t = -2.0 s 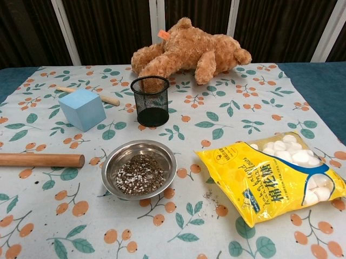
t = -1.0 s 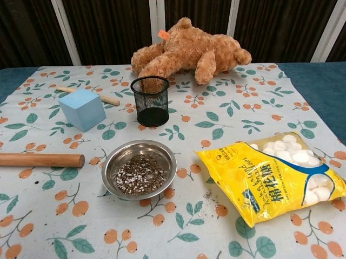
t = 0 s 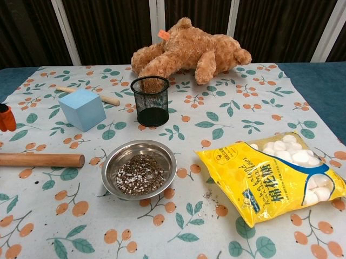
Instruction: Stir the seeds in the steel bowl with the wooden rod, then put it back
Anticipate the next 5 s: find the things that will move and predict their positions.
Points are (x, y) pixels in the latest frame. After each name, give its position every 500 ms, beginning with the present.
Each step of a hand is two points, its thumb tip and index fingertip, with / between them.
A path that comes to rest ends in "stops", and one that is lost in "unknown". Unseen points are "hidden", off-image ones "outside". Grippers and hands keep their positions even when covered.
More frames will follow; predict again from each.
thick wooden rod: (39, 160) (39, 160) (39, 160) (39, 160) (39, 164) (40, 164) (46, 147) (75, 98) (119, 66) (139, 81) (147, 98)
robot hand with orange fingertips: (0, 161)/(12, 129) (35, 169)/(46, 144) (55, 169)/(62, 150) (61, 169)/(66, 153) (65, 169)/(65, 155) (67, 166)/(66, 152) (78, 141)/(75, 125) (105, 78)/(97, 63) (134, 37)/(121, 26) (150, 50)/(136, 36) (158, 68)/(144, 49)

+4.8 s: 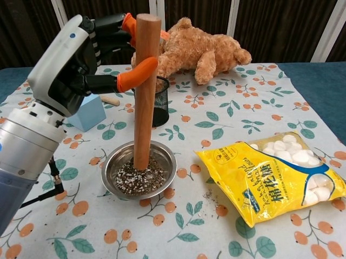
thick wooden rod: (145, 91) (151, 109) (150, 116) (150, 107) (147, 110) (144, 117) (143, 111) (144, 112) (144, 114) (143, 104) (138, 78)
robot hand with orange fingertips: (156, 60)/(141, 42) (162, 81)/(148, 61) (160, 90)/(148, 68) (159, 80)/(145, 58) (155, 85)/(142, 63) (151, 93)/(139, 71) (150, 87)/(137, 65) (152, 88)/(139, 65) (152, 90)/(138, 67) (150, 80)/(137, 56) (150, 57)/(135, 29)

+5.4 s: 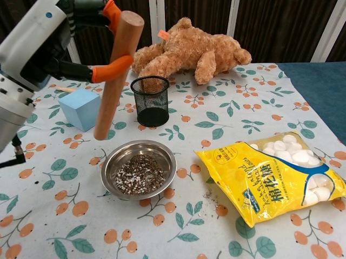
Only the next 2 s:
thick wooden rod: (117, 74) (46, 114) (31, 143) (35, 150) (39, 154)
robot hand with orange fingertips: (131, 59)/(120, 31) (64, 113)/(65, 90) (47, 150)/(51, 131) (44, 155)/(55, 133) (42, 154)/(61, 127)

